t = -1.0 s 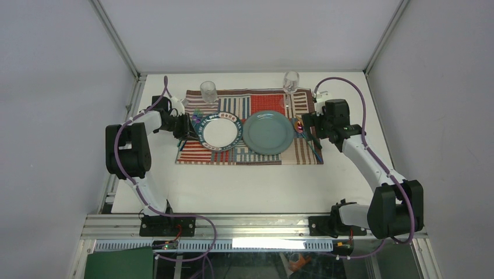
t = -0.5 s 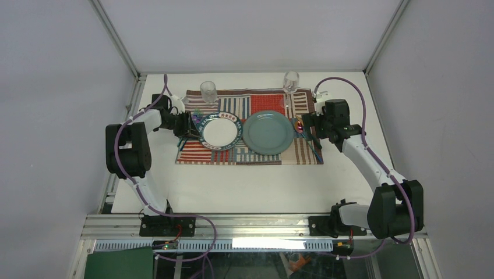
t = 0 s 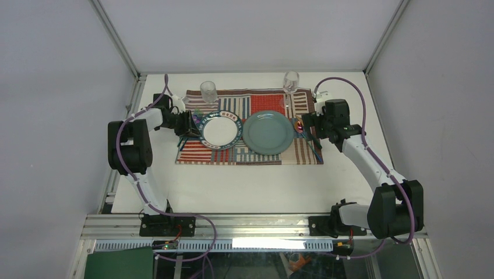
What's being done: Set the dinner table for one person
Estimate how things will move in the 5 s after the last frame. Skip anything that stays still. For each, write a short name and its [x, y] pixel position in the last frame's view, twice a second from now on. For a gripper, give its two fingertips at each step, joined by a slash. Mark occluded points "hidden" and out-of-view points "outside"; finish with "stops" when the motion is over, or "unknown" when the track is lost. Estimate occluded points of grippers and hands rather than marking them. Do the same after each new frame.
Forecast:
robot's left gripper: [198, 136]/[201, 135] [202, 135]/[203, 135] [199, 137]/[200, 137] [197, 137]/[198, 137] [194, 138]/[197, 138] [185, 125]/[190, 125] [138, 100]/[164, 99] [145, 113]/[168, 112] [146, 101]/[169, 101] stops
robot's right gripper: [307, 132]/[329, 127] [307, 133]/[329, 127] [307, 133]/[328, 127] [307, 133]/[328, 127] [307, 133]/[328, 127] [308, 132]/[330, 126] [347, 118]/[372, 120] [333, 123]/[357, 123] [335, 111]/[360, 112] stops

